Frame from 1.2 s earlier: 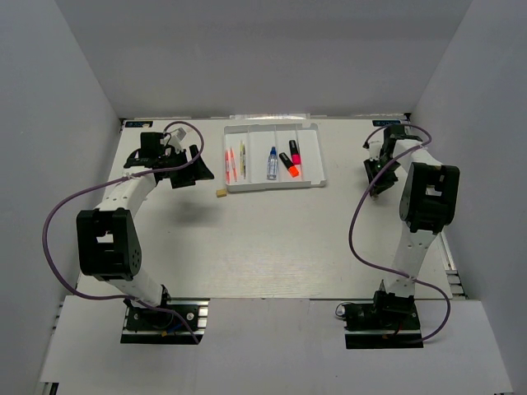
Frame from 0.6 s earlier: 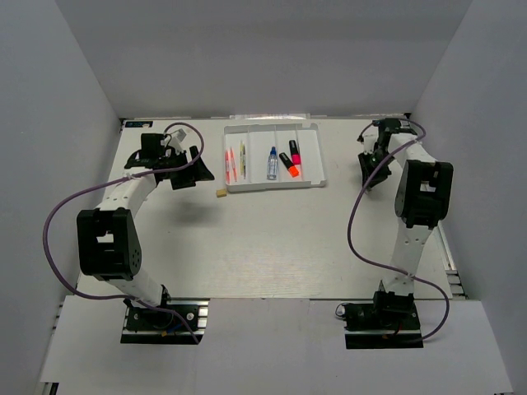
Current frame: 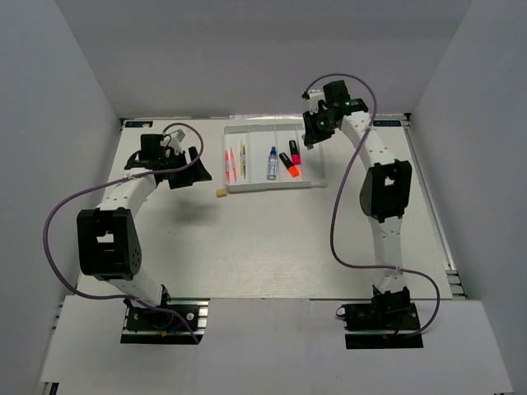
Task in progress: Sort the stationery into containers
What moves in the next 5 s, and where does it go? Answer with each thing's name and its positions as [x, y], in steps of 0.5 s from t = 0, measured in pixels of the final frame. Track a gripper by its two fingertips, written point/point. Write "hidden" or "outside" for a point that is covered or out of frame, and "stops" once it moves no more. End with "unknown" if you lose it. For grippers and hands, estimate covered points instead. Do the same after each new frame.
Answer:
grey eraser: [310, 146] [313, 155] [318, 156] stops
tan eraser: [221, 193] [221, 193] [221, 193] [221, 193] hidden hidden hidden hidden hidden [310, 174] [310, 174]
robot's left gripper: [193, 183]/[210, 178] [199, 179]/[213, 185] [212, 187]/[217, 199] [218, 186]/[222, 199] [224, 193]/[225, 197] [236, 172]/[238, 176] [296, 137]/[299, 140] [313, 153]/[316, 155] [309, 148]/[321, 159] [257, 131]/[275, 138] [176, 176]/[198, 175]
robot's right gripper: [307, 143]/[310, 142] [305, 154]/[315, 150] [303, 150]/[315, 145] [308, 137]/[321, 132] [311, 141]/[324, 136] [322, 147]/[336, 144] [334, 155]/[354, 152] [346, 159]/[368, 156] [346, 159]/[369, 156] [358, 169]/[379, 169] [362, 181]/[384, 179]

